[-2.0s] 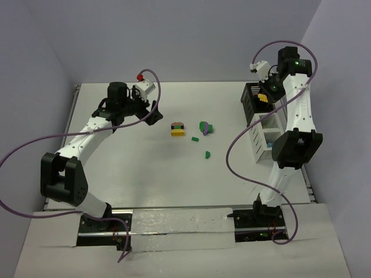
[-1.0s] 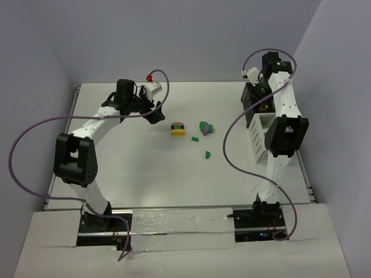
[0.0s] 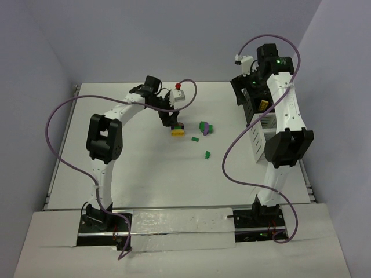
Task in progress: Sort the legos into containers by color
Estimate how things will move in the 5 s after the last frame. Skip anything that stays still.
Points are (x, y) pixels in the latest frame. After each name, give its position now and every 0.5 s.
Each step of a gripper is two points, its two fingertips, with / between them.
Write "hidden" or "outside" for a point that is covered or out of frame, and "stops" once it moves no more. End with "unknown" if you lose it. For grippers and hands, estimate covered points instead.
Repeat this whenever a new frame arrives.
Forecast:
yellow lego brick: (178, 133) (178, 133) (178, 133) (179, 128) (193, 108) (196, 100) (197, 101) (197, 100) (197, 99) (202, 108) (192, 112)
green square lego brick: (177, 127) (177, 127) hidden hidden (194, 101) (193, 98) (193, 98) (193, 97) (193, 97) (200, 103) (190, 107)
purple rounded lego with orange print: (177, 124) (177, 124) hidden hidden hidden hidden hidden hidden hidden (198, 99) (187, 103)
robot's left gripper: (175, 113)/(178, 126) (175, 121)/(176, 135) (178, 121)/(179, 136) (179, 122)/(180, 133) (187, 95)/(194, 107) (190, 90)/(197, 102) (190, 91)/(197, 103) (191, 91)/(198, 102) (190, 89)/(200, 105) (171, 84)/(178, 100) (179, 91)/(178, 103)
robot's right gripper: (239, 104)/(254, 96) (233, 106)/(248, 99) (226, 110)/(240, 106) (224, 104)/(236, 107) (201, 104)/(212, 108) (197, 102)/(206, 106) (195, 99)/(201, 104) (195, 100)/(199, 104) (195, 100)/(198, 102) (204, 106)/(206, 105) (193, 111)/(195, 106)

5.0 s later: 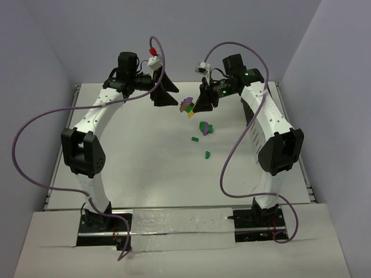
yellow lego brick: (191, 112) (189, 113) (188, 112) (188, 112) (194, 119) (233, 104) (263, 95) (267, 99) (261, 102) hidden hidden
green square lego brick: (189, 108) (187, 108) (186, 107) (187, 106) (180, 98) (178, 98) (179, 94) (179, 92) (179, 92) (185, 96) (186, 100)
purple rounded lego with orange print: (186, 104) (184, 104) (183, 103) (183, 102) (177, 94) (175, 94) (177, 90) (177, 88) (177, 89) (182, 91) (183, 96)
robot's left gripper: (179, 91)/(178, 103) (183, 98)/(182, 109) (186, 101)/(185, 111) (187, 104)/(186, 109) (181, 98)/(181, 102) (177, 99)/(178, 104) (178, 92)/(181, 97) (178, 90)/(181, 95) (177, 90)/(181, 94) (184, 94)/(186, 98) (187, 99)/(187, 105)
robot's right gripper: (193, 111)/(195, 106) (191, 111)/(192, 106) (189, 111)/(191, 106) (189, 110)/(190, 105) (196, 118)/(197, 113) (228, 103)/(232, 100) (266, 92)/(272, 90) (266, 97)/(273, 96) (259, 99)/(267, 98) (247, 93)/(262, 91) (193, 88)/(199, 78)

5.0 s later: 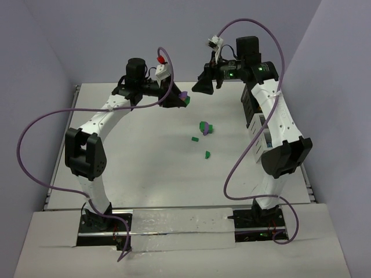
green square lego brick: (186, 100) (187, 103) (187, 103) (187, 104) (187, 104) (188, 105) (200, 108) (243, 111) (266, 124) (270, 121) (267, 125)
robot's left gripper: (187, 99)/(187, 104) (188, 101)/(187, 107) (188, 102)/(187, 107) (189, 102)/(188, 108) (189, 102)/(188, 108) (189, 103)/(187, 108) (185, 102)/(184, 107) (184, 98)/(185, 103) (184, 95)/(186, 99) (184, 92)/(187, 97) (184, 95)/(186, 100)
robot's right gripper: (192, 89)/(198, 79) (187, 100)/(192, 87) (190, 112)/(193, 98) (188, 109)/(190, 99) (188, 107)/(189, 101) (188, 108)/(189, 102) (202, 111)/(204, 106) (243, 112)/(247, 108) (268, 127)/(274, 124) (270, 121)/(276, 119) (263, 121)/(279, 118)

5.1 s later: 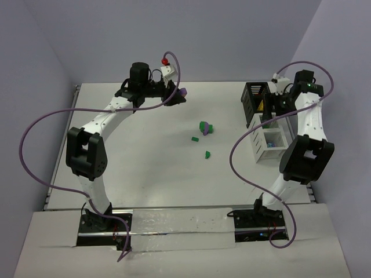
purple rounded lego with orange print: (183, 93) (187, 96) (191, 100) (193, 103) (194, 106) (194, 106) (194, 107) (228, 105) (268, 128) (277, 138) (274, 141)
robot's left gripper: (184, 95)/(186, 100) (190, 109)/(192, 115) (194, 102)/(196, 108) (195, 104)/(197, 111) (195, 105)/(197, 112) (195, 105)/(197, 112) (194, 104)/(196, 112) (183, 94)/(191, 110) (176, 88)/(189, 99) (167, 93)/(182, 101) (163, 94)/(179, 102)
robot's right gripper: (263, 119)/(278, 117) (211, 103)/(222, 101) (194, 103)/(204, 104) (199, 100)/(208, 103) (190, 101)/(198, 103) (187, 106)/(194, 106) (189, 108)/(190, 108) (221, 104)/(224, 104) (267, 126)/(271, 126) (275, 138)/(279, 137) (271, 135)/(281, 135)

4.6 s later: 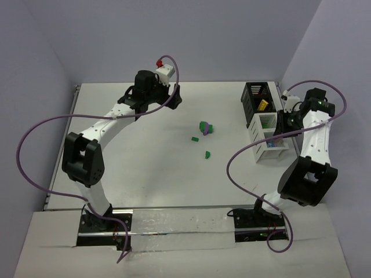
purple rounded lego with orange print: (278, 140) (274, 142) (271, 142) (271, 142) hidden hidden hidden hidden hidden hidden hidden
purple curved lego: (206, 129) (206, 129) (206, 129) (206, 129) (206, 129) (206, 129) (204, 128) (203, 127) (201, 123) (197, 116) (186, 114)
green lego brick: (202, 126) (202, 126) (202, 126) (202, 126) (202, 126) (202, 126) (201, 125) (200, 124) (198, 120) (194, 112) (183, 110)
robot's left gripper: (166, 93)/(181, 100) (163, 96)/(178, 104) (180, 108)/(187, 121) (177, 106)/(182, 118) (173, 110)/(178, 123) (170, 108)/(175, 121) (169, 108)/(174, 121) (169, 109)/(175, 121) (169, 108)/(175, 120) (169, 107)/(176, 112) (172, 108)/(178, 108)
robot's right gripper: (275, 137)/(278, 137) (270, 136)/(283, 136) (255, 126)/(272, 123) (214, 126)/(219, 115) (211, 132)/(213, 120) (208, 131)/(208, 122) (207, 131)/(207, 124) (208, 134)/(208, 125) (206, 131)/(207, 126) (201, 120)/(202, 115) (186, 118)/(187, 111)

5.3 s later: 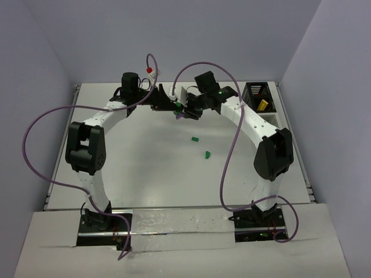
purple curved lego: (180, 113) (176, 113) (171, 110) (171, 110) (175, 111) (175, 109) (175, 108) (177, 111) (183, 110) stops
green lego brick: (177, 109) (173, 110) (168, 108) (168, 108) (172, 109) (172, 107) (172, 106) (174, 109) (180, 107) stops
robot's left gripper: (174, 109)/(178, 108) (176, 109)/(178, 108) (174, 109)/(176, 108) (169, 103)/(170, 103) (174, 105)/(177, 107) (175, 102)/(177, 104) (174, 103)/(177, 104) (177, 105)/(179, 107) (186, 102)/(184, 106) stops
robot's right gripper: (184, 117)/(185, 110) (180, 117)/(181, 110) (182, 118)/(183, 111) (211, 118)/(213, 112) (248, 115)/(253, 110) (263, 124)/(270, 122) (266, 123)/(272, 121) (253, 107)/(269, 101) (200, 107)/(208, 97) (190, 110)/(196, 98) (186, 113)/(190, 101)

